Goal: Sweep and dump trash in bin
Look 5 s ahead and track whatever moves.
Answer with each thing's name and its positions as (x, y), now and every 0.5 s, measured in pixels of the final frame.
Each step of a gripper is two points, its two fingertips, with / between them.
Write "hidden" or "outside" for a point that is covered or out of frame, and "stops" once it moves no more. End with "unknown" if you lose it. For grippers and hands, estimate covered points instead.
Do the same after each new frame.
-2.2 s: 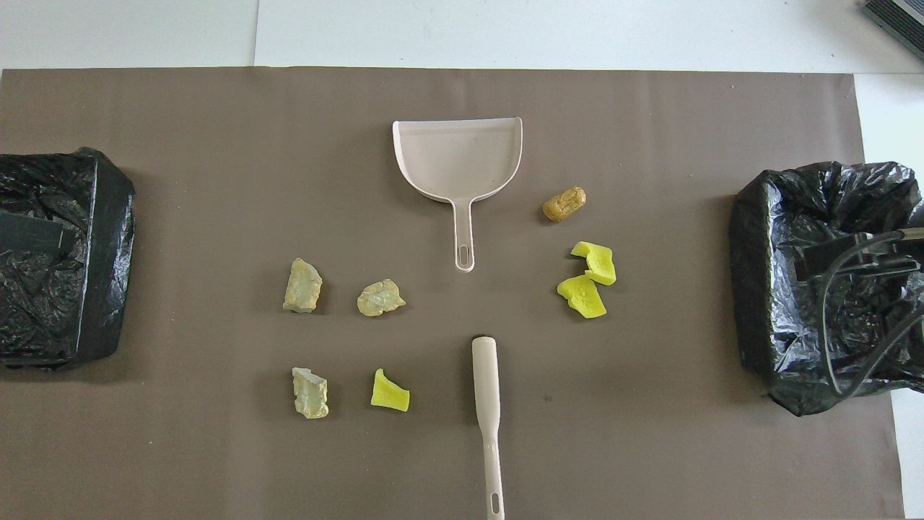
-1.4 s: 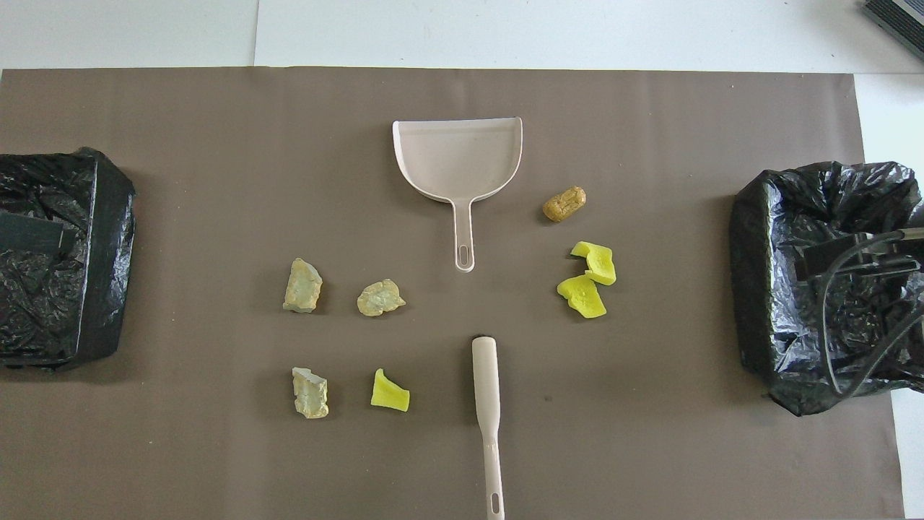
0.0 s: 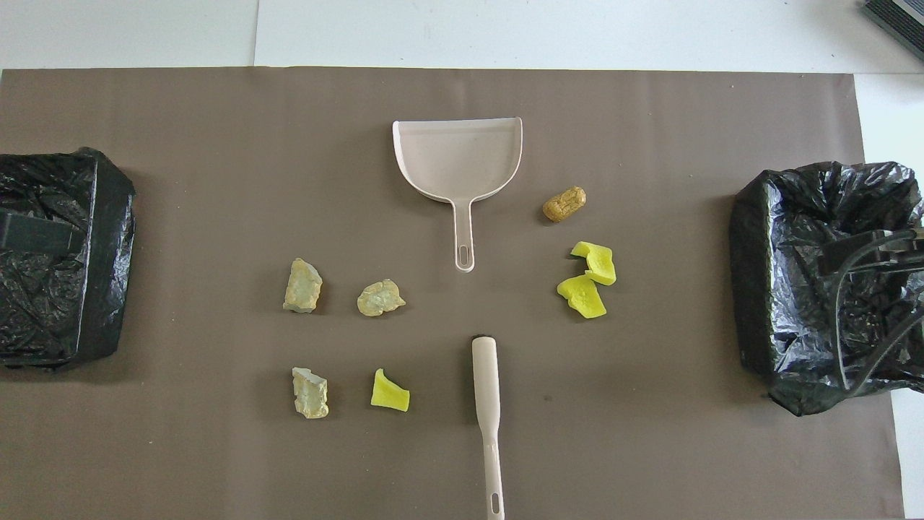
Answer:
beige hand brush: (489, 426) (489, 426) (489, 426) (489, 426) (489, 426) (489, 426) (489, 426) (489, 426) (476, 416) (430, 377) (355, 321)
robot's left gripper: (71, 241)/outside (148, 255)/(61, 239) (272, 287)/(193, 276) (377, 357)/(308, 348) (470, 409)/(409, 405) (501, 442)/(445, 438) (512, 461)/(460, 457) (502, 462)/(469, 460) (491, 455)/(476, 455) (438, 409)/(422, 409) (367, 351)/(352, 352)
robot's right gripper: (910, 259)/(826, 264) outside/(852, 263) outside/(851, 263) outside/(851, 263) outside/(851, 263) outside/(851, 263) outside/(852, 263) outside/(853, 263) outside/(854, 263) outside/(852, 265) (757, 216)/(686, 225)

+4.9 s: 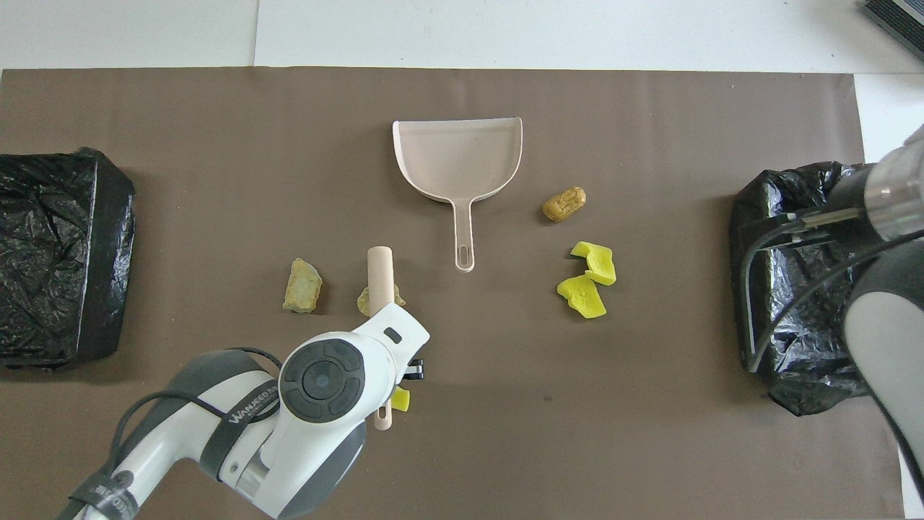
beige dustpan: (458, 173) (458, 173) (458, 173) (458, 173) (458, 173) (458, 173) (476, 148) (509, 190) (504, 264) (498, 302) (500, 306)
beige hand brush: (381, 335) (286, 285) (240, 280) (244, 289) (263, 297) (290, 306) (318, 314) (290, 340) (266, 386) (277, 426) (318, 424)
ridged pastry piece: (302, 286) (302, 286) (302, 286) (302, 286) (302, 286) (323, 291) (352, 301) (347, 301) stops
orange-crusted pastry piece: hidden (310, 393) (310, 393) (310, 393) (310, 393) (310, 393) (310, 393) (310, 393) (310, 393) (312, 391) (327, 377)
robot's left gripper: (392, 368)/(376, 369) (292, 318)/(277, 319) (224, 309)/(209, 309) (240, 324)/(225, 323) (261, 330)/(246, 328) (286, 338)/(272, 335) (317, 347)/(303, 343) (289, 370)/(273, 367) (274, 414)/(256, 418) (297, 468)/(281, 475) (340, 452)/(326, 460)
robot's right gripper: (825, 227)/(748, 240) (630, 221)/(568, 221) (531, 222)/(475, 221) (496, 220)/(442, 219) (484, 222)/(438, 222) (475, 223)/(450, 223) (505, 201)/(488, 205) (567, 232)/(550, 242) (572, 295)/(561, 311) (582, 304)/(579, 322) (566, 302)/(564, 320)

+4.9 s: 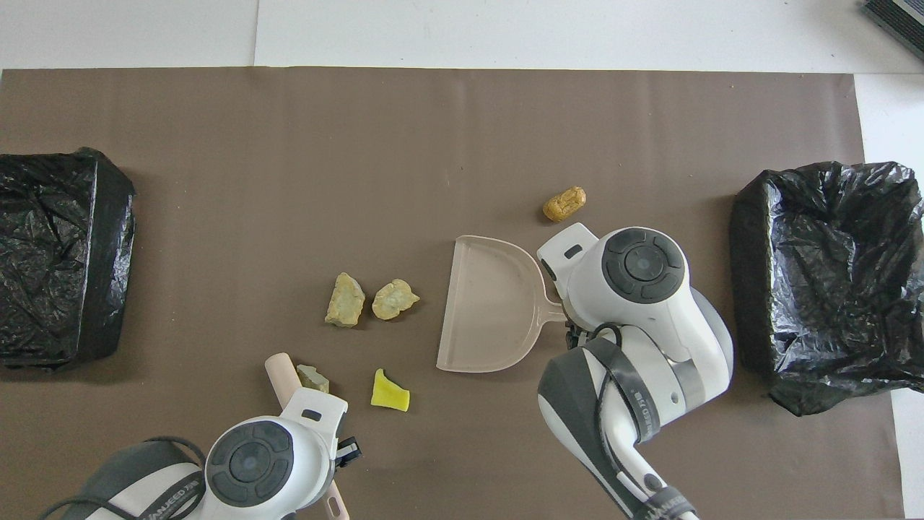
beige hand brush: (309, 436) (343, 392) (384, 369) (436, 372) (469, 360) (397, 308) (348, 304) (363, 321) (421, 346) (418, 365) (396, 408)
ridged pastry piece: (345, 300) (345, 299) (377, 271) (378, 271) (378, 272) hidden (378, 277) (403, 287) (461, 313) stops
rounded pale pastry piece: (394, 299) (394, 299) (417, 295) (424, 284) (427, 289) (427, 289) (427, 289) (444, 291) (494, 317) (503, 325) (501, 325)
orange-crusted pastry piece: (316, 387) (356, 350) (399, 324) (421, 340) (426, 342) (426, 342) (422, 341) (422, 341) (451, 347) stops
robot's left gripper: (330, 465)/(314, 473) (370, 416)/(356, 425) (408, 396)/(394, 402) (453, 402)/(438, 406) (489, 395)/(473, 397) (411, 339)/(395, 341) (345, 332)/(329, 334) (361, 349)/(347, 349) (434, 390)/(419, 388) (433, 389)/(417, 390) (410, 429)/(395, 436)

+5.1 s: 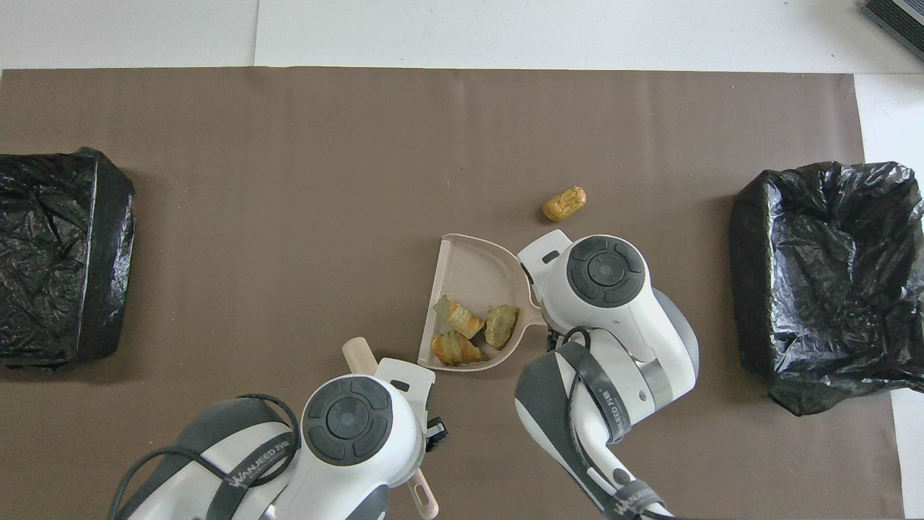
beige hand brush: (390, 425) (402, 452) (412, 433) (413, 375) (429, 330) (457, 325) (474, 320) (459, 316) (449, 316) (447, 333) (412, 349)
orange-crusted pastry piece: (456, 348) (462, 357) (471, 364) (471, 364) (471, 364) hidden hidden hidden (462, 363) stops
yellow sponge scrap: hidden (396, 387) (394, 375) (402, 322) (428, 273) (446, 268) (466, 259) (456, 260) (452, 262) (443, 272) (440, 279)
robot's left gripper: (414, 453)/(399, 461) (427, 489)/(414, 502) (452, 452)/(442, 465) (436, 384)/(425, 395) (453, 355)/(439, 360) (471, 359)/(457, 360) (487, 355)/(471, 355) (469, 350)/(453, 350) (460, 349)/(445, 350) (465, 367)/(449, 368) (427, 400)/(409, 402)

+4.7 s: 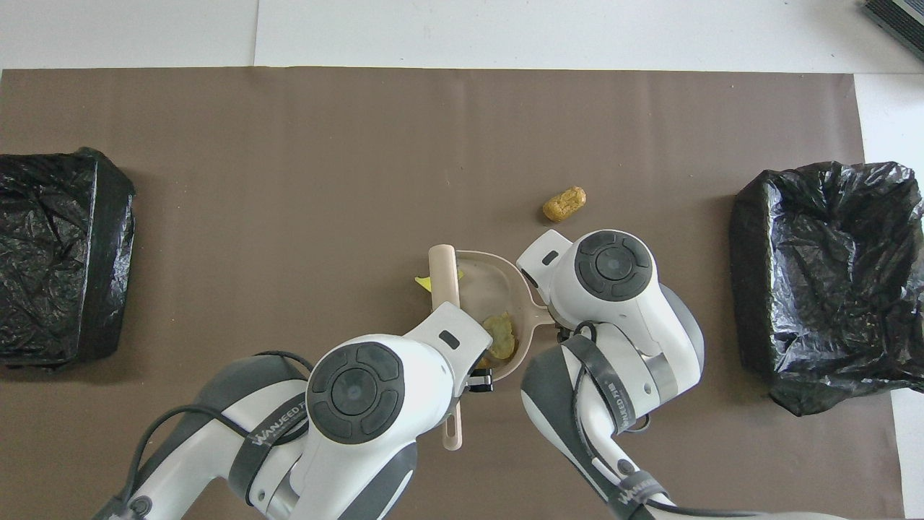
beige dustpan: (492, 318) (492, 318) (532, 264) (582, 214) (667, 195) (773, 227) (862, 275) (904, 301) (903, 301) (898, 287) (813, 244)
beige hand brush: (448, 344) (385, 354) (413, 394) (440, 432) (450, 456) stops
ridged pastry piece: hidden (449, 315) (485, 259) (532, 206) (620, 182) (727, 216) (815, 266) (830, 290) (792, 286) stops
rounded pale pastry piece: (498, 335) (498, 335) (535, 287) (582, 243) (667, 227) (774, 259) (861, 301) (879, 317) (841, 307) (833, 305) hidden
orange-crusted pastry piece: (461, 363) (461, 363) (491, 309) (532, 258) (613, 236) (724, 269) (824, 320) (859, 345) (841, 344) stops
yellow sponge scrap: (440, 279) (440, 279) (483, 220) (538, 165) (635, 138) (740, 170) (820, 222) (834, 249) (804, 252) stops
robot's left gripper: (461, 378)/(445, 379) (396, 387)/(380, 390) (402, 408)/(386, 412) (451, 464)/(436, 466) (466, 499)/(451, 502) (460, 497)/(437, 499) (464, 441)/(407, 445) (413, 347)/(347, 343) (300, 250)/(221, 236) (140, 236)/(43, 219) (62, 227)/outside
robot's right gripper: (560, 303)/(561, 321) (560, 303)/(560, 321) (601, 270)/(598, 288) (658, 220)/(653, 239) (754, 222)/(746, 240) (880, 251)/(875, 270) outside outside outside outside outside

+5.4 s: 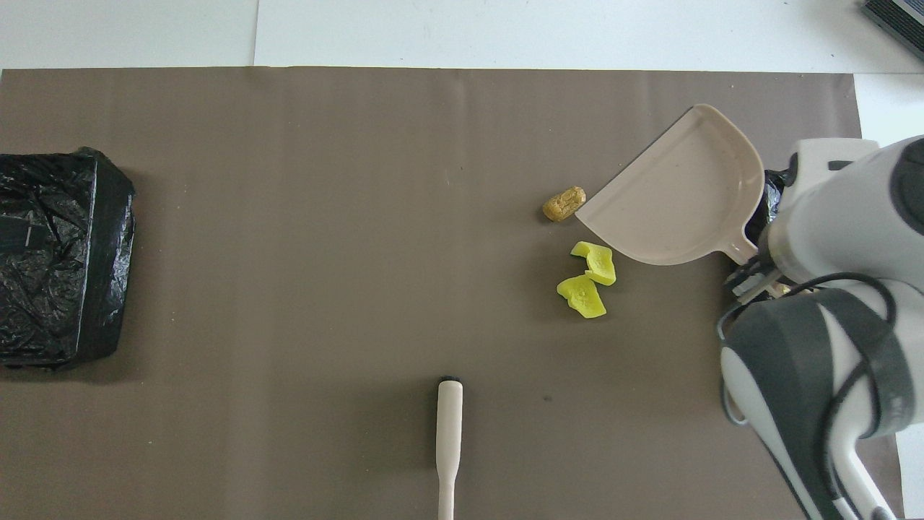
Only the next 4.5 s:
beige dustpan: (690, 202) (535, 201) (469, 215) (443, 225) stops
beige hand brush: (449, 456) (449, 456) (449, 456) (449, 456) (449, 456) (449, 456) (449, 456) (448, 457) (446, 457) (491, 416)
robot's left gripper: (32, 236)/outside (34, 245)/outside (34, 250)/outside (37, 253)/outside (53, 250)/outside (218, 213)/(137, 190) (351, 224)/(286, 200) (461, 277)/(406, 261) (463, 288)/(408, 278) (472, 294)/(418, 288)
robot's right gripper: (767, 254)/(748, 269) (556, 264)/(537, 267) (450, 287)/(432, 286) (461, 284)/(432, 284) (479, 311)/(423, 313) (467, 435)/(407, 439) (490, 517)/outside (481, 514)/(431, 518) (458, 514)/(443, 516) (503, 460)/(488, 462)

